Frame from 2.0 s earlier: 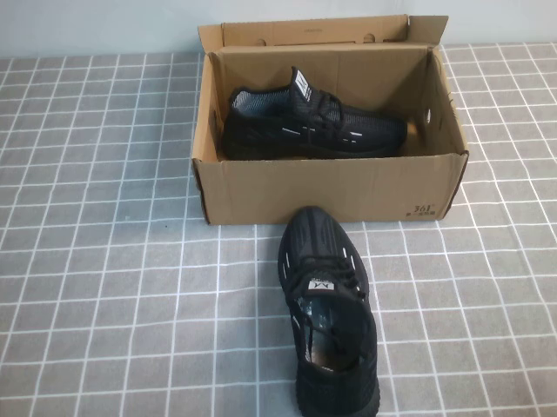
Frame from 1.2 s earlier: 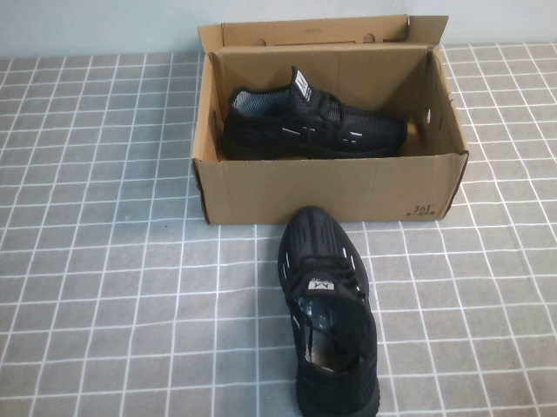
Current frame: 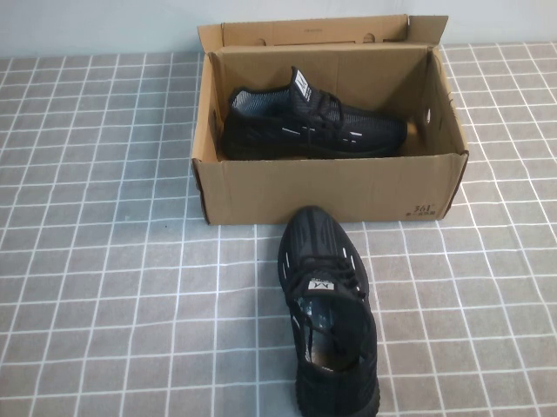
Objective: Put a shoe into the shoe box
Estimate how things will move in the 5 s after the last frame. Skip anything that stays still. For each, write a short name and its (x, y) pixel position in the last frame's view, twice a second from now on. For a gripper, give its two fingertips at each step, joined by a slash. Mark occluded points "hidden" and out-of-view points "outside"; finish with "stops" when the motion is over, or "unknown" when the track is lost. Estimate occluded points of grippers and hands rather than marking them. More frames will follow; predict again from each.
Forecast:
black knit sneaker: (329, 315) (329, 315) (329, 315) (329, 315) (329, 315) (329, 315) (342, 316) (365, 305) (377, 271) (381, 275) (374, 283)
robot's right gripper: outside (504, 289)/(504, 289) (337, 304)/(338, 302) (318, 294)/(331, 251) (313, 313)/(322, 267) (316, 310)/(321, 266) (325, 289)/(326, 286) (381, 221)/(381, 219) (372, 186)/(372, 184) (372, 187)/(372, 185) (364, 201)/(364, 199)

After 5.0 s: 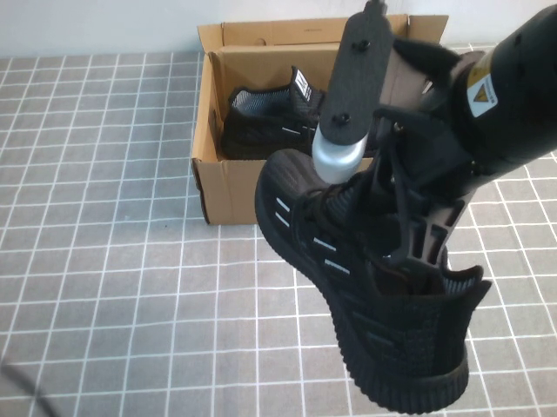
black knit sneaker: (374, 283) (383, 234) (401, 161) (390, 129) (369, 136) (372, 127) (367, 111) (342, 72) (331, 60) (324, 110) (328, 126)
robot's left gripper: outside (95, 185)/(95, 185) (200, 76)/(200, 76) (276, 71)/(285, 92) (300, 74)/(309, 121) (342, 112)/(347, 147) (339, 109)/(340, 112) (319, 66)/(319, 68) (325, 50)/(326, 52) (320, 100)/(320, 101) (332, 128)/(332, 130)
robot's right gripper: (364, 201)/(364, 199) (363, 172)/(364, 170) (410, 77)/(410, 75) (359, 74)/(359, 72) (336, 69)/(335, 67) (340, 77)/(339, 76) (337, 80)/(337, 64) outside outside outside outside

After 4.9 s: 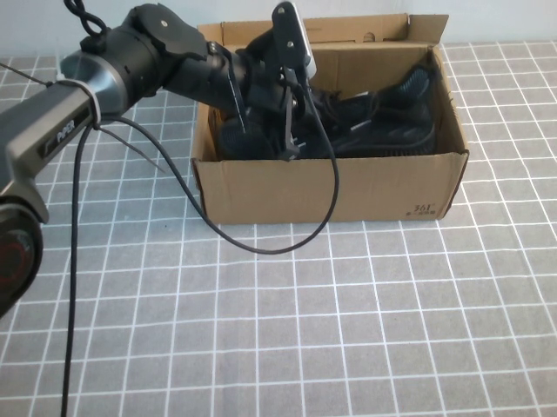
black knit sneaker: (328, 124) (327, 134) (324, 142) (320, 150) stops
robot's left gripper: (330, 121)/(330, 123) (329, 130)/(329, 132) (325, 150)/(325, 151) (324, 135)/(332, 157) (310, 10)/(323, 31) outside (25, 132)/(25, 132) (29, 337)/(30, 337) (87, 404)/(87, 404) stops

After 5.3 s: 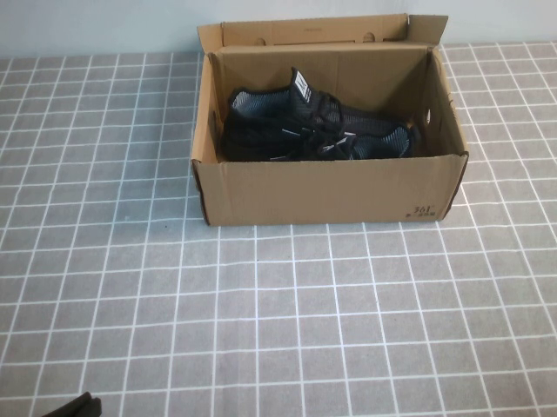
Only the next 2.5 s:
robot's left gripper: (88, 406)/(88, 406) (87, 405)/(87, 405) outside (4, 397)/(4, 397) stops

